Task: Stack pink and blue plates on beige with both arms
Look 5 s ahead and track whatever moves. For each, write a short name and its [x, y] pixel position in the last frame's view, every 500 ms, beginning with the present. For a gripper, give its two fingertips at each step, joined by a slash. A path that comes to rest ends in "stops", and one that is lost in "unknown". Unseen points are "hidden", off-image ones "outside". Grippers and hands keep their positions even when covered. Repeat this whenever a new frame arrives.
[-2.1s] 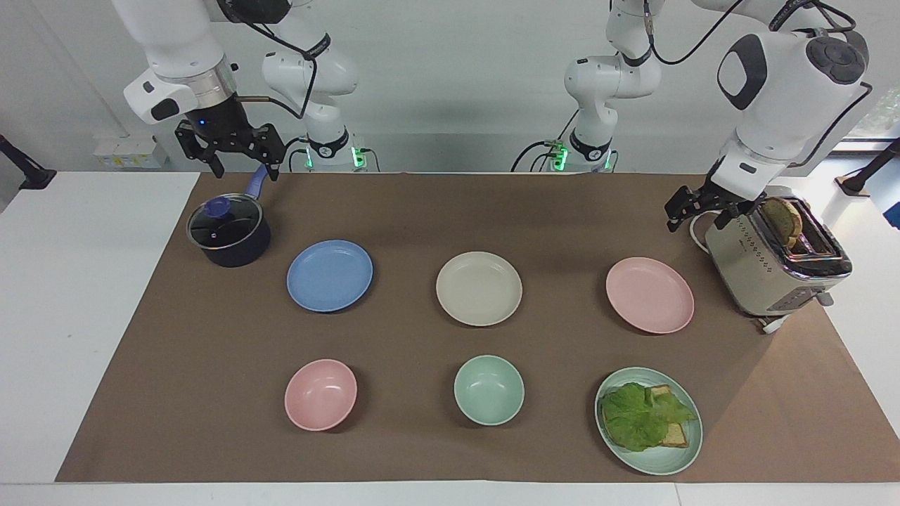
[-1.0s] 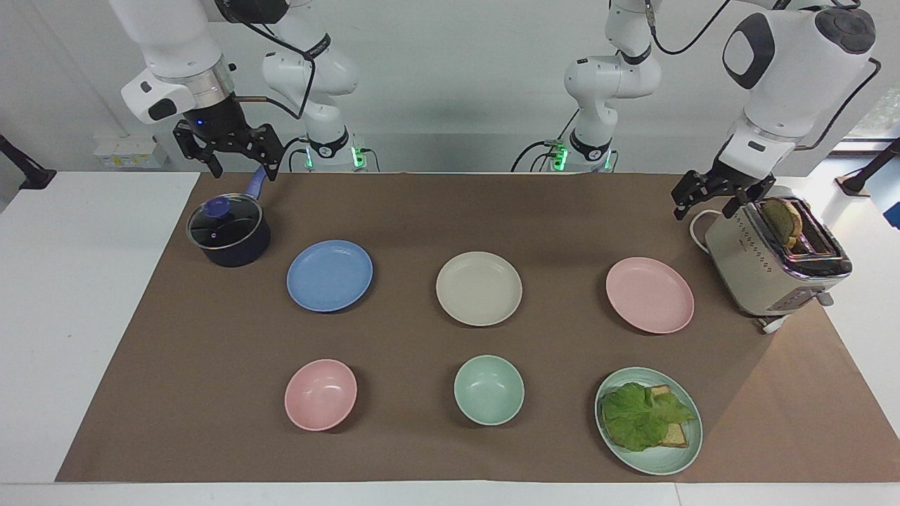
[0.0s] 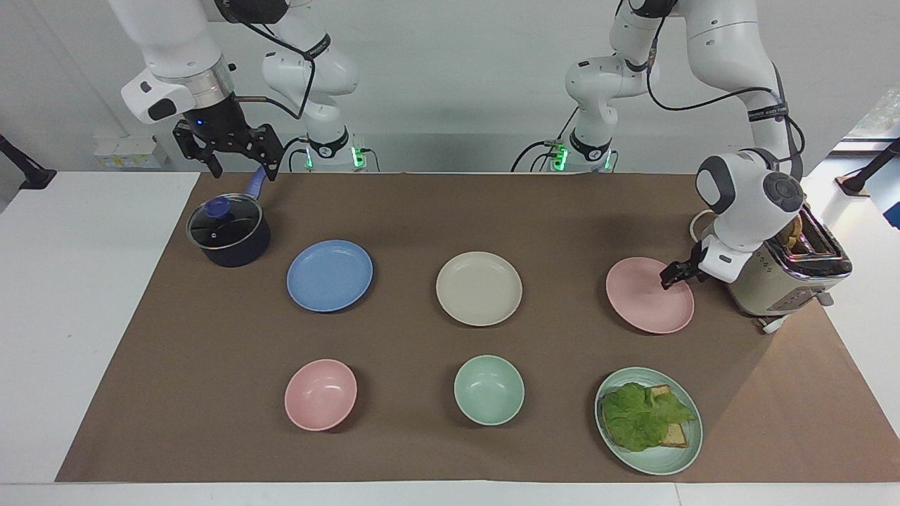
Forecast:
pink plate: [650, 295] [647, 295] [644, 295] [632, 288] [595, 263] [496, 279] [489, 288] [482, 287] stops
robot's left gripper: [668, 286]/[702, 279] [663, 287]/[683, 280] [672, 283]/[677, 282] [667, 271]/[669, 270] [633, 245]/[635, 244] [533, 258]/[535, 258] [527, 273]/[532, 271] [518, 276]/[547, 266] [578, 278]/[613, 268] [661, 239]/[706, 238] [672, 231]/[720, 230]
robot's right gripper: [221, 174]/[271, 177] [220, 174]/[271, 177] [219, 174]/[270, 177] [218, 174]/[269, 177] [218, 174]/[268, 177] [218, 174]/[268, 177] [218, 174]/[268, 177] [218, 174]/[268, 177] [218, 174]/[268, 177] [228, 204]/[274, 206] [255, 245]/[293, 247]

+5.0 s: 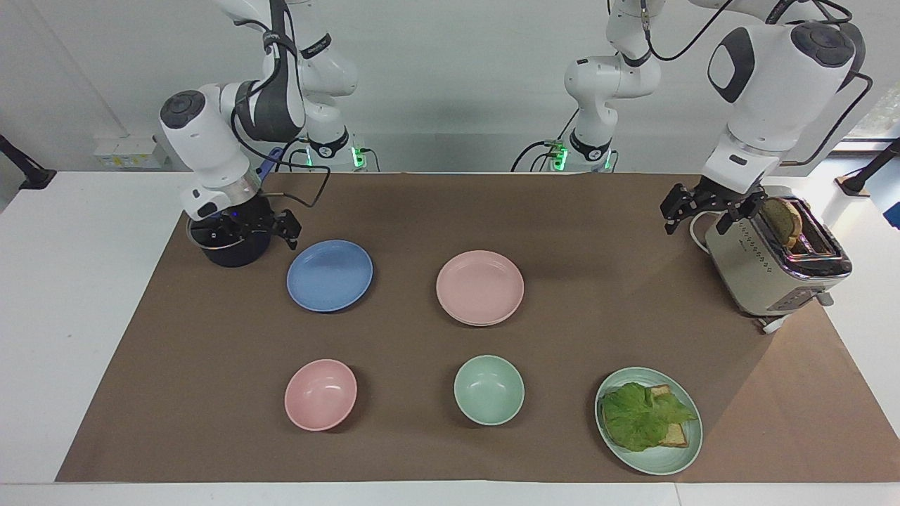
blue plate: [329, 275] [329, 275] [329, 275] [332, 275] [360, 275] [440, 271] [478, 273] [482, 278] stops
robot's right gripper: [255, 244]/[293, 246] [267, 265]/[296, 268] [281, 271]/[303, 273] [294, 273]/[296, 273] [308, 270]/[309, 270] [396, 267]/[397, 267] [436, 262]/[438, 262] [441, 274]/[442, 274] [435, 274]/[449, 274] [395, 272]/[433, 273] [275, 244]/[316, 245]

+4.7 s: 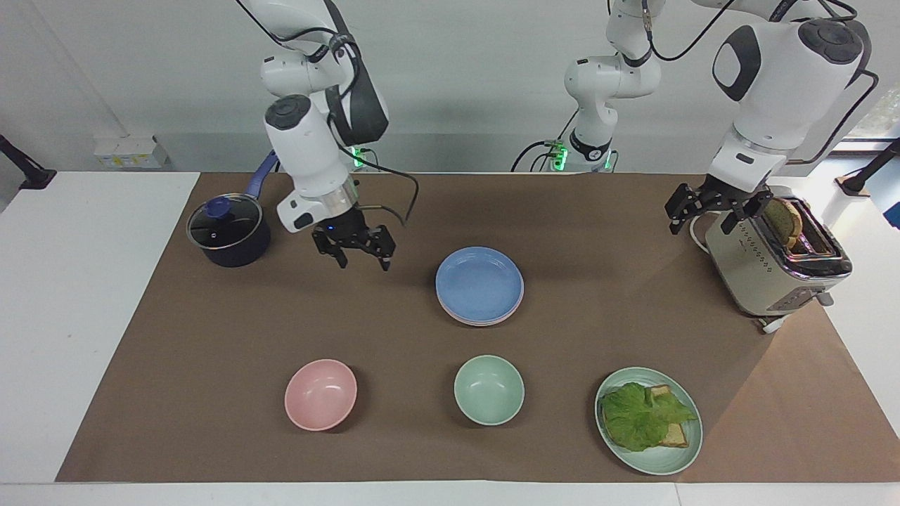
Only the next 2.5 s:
robot's right gripper: [345, 265]/[384, 267] [246, 222]/[288, 224] [211, 179]/[260, 183] [214, 185]/[264, 189] [218, 182]/[267, 186] [220, 180]/[269, 184]

